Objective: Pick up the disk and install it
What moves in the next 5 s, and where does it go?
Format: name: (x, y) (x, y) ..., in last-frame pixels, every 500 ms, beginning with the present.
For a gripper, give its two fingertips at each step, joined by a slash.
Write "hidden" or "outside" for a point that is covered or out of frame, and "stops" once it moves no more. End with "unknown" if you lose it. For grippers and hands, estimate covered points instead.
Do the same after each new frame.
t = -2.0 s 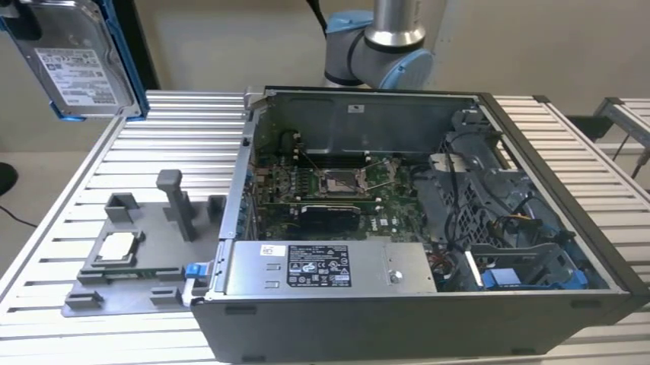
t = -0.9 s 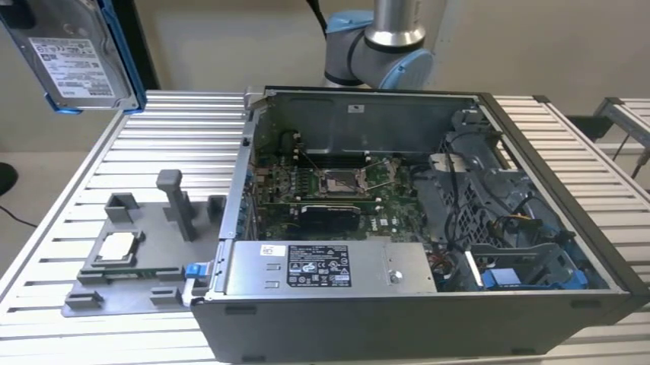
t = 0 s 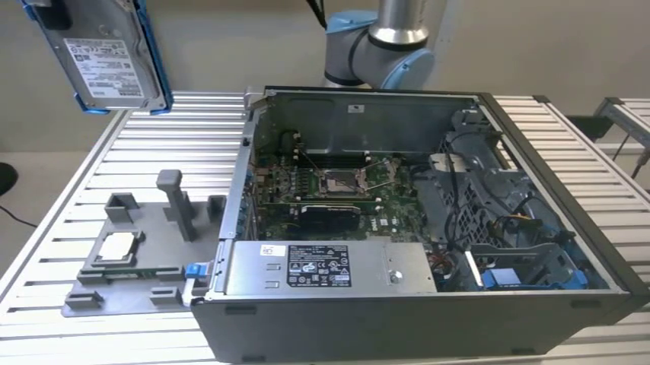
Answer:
hard disk in blue caddy: (103, 47) (122, 47) (141, 47) (160, 47) (179, 48) (198, 48) (217, 49) (236, 49) (255, 50) (274, 51) (293, 52)
gripper: (64, 20)/(64, 20) (86, 21)/(86, 21) (108, 22)/(108, 22) (128, 22)/(128, 22) (149, 23)/(149, 23) (170, 23)/(170, 23) (190, 24)/(190, 24) (210, 25)/(210, 25) (230, 26)/(230, 26) (249, 26)/(249, 26) (269, 27)/(269, 27)

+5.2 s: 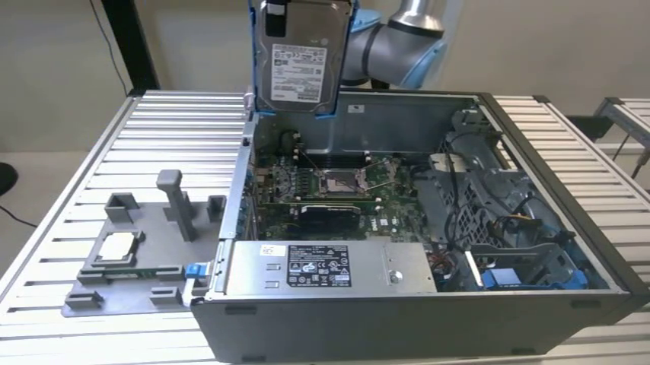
hard disk in blue caddy: (301, 53) (319, 54) (338, 56) (355, 58) (370, 60) (385, 62) (400, 64) (413, 68) (427, 71) (437, 74) (447, 78)
gripper: (277, 28)/(277, 28) (296, 29)/(296, 29) (316, 31)/(316, 31) (336, 32)/(336, 32) (351, 35)/(351, 35) (366, 37)/(366, 37) (381, 40)/(381, 40) (397, 43)/(397, 43) (411, 45)/(411, 45) (419, 49)/(419, 49) (429, 52)/(429, 52)

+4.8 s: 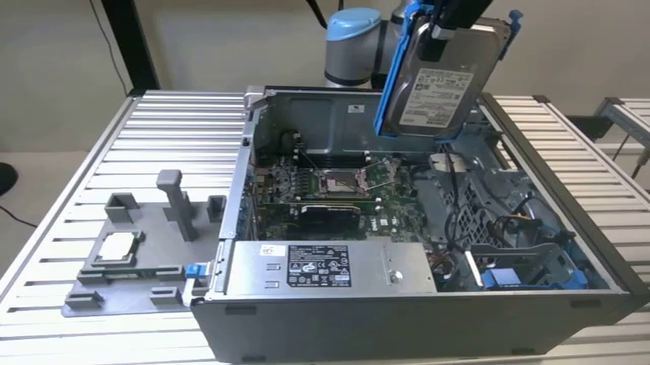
hard disk in blue caddy: (443, 76) (454, 80) (466, 85) (477, 89) (485, 93) (490, 97) (495, 100) (501, 103) (504, 105) (508, 106) (515, 106)
gripper: (425, 51)/(425, 51) (436, 55)/(436, 55) (449, 60)/(449, 60) (462, 65)/(462, 65) (471, 69)/(471, 69) (477, 74)/(477, 74) (482, 78)/(482, 78) (485, 79)/(485, 79) (486, 80)/(486, 80) (489, 81)/(489, 81) (497, 81)/(497, 81)

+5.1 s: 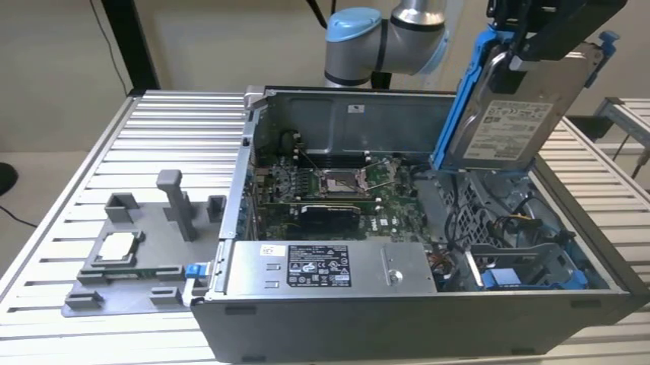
hard disk in blue caddy: (517, 105) (521, 107) (525, 109) (529, 113) (537, 118) (550, 124) (564, 131) (579, 140) (587, 150) (592, 159) (598, 168)
gripper: (497, 81)/(497, 81) (499, 82)/(499, 82) (502, 84)/(502, 84) (506, 88)/(506, 88) (513, 92)/(513, 92) (528, 96)/(528, 96) (542, 103)/(542, 103) (559, 112)/(559, 112) (575, 124)/(575, 124) (580, 130)/(580, 130) (588, 139)/(588, 139)

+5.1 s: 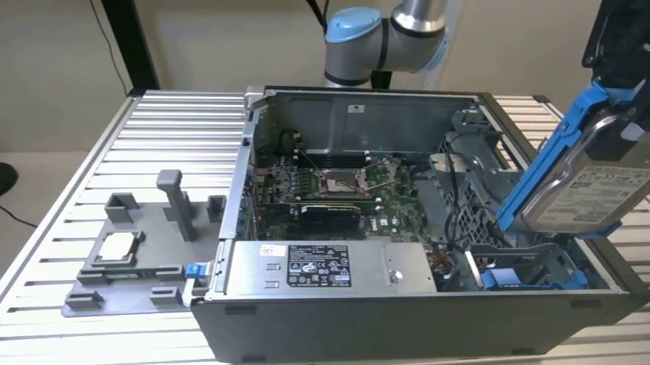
hard disk in blue caddy: (599, 170) (598, 173) (598, 177) (597, 179) (596, 180) (595, 182) (591, 187) (585, 194) (578, 201) (573, 207) (569, 212)
gripper: (590, 141)/(590, 141) (592, 148)/(592, 148) (590, 149)/(590, 149) (590, 150)/(590, 150) (590, 150)/(590, 150) (589, 151)/(589, 151) (584, 158)/(584, 158) (577, 166)/(577, 166) (571, 174)/(571, 174) (566, 181)/(566, 181) (562, 186)/(562, 186)

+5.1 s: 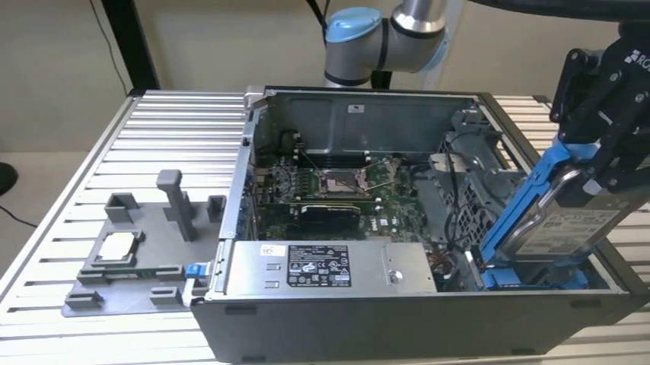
hard disk in blue caddy: (568, 213) (564, 217) (561, 221) (558, 224) stops
gripper: (561, 187)/(561, 187) (556, 193)/(556, 193) (553, 197)/(553, 197) (550, 201)/(550, 201) (550, 201)/(550, 201) (552, 198)/(552, 198) (551, 198)/(551, 198) (549, 198)/(549, 198) (548, 198)/(548, 198) (547, 200)/(547, 200) (544, 203)/(544, 203)

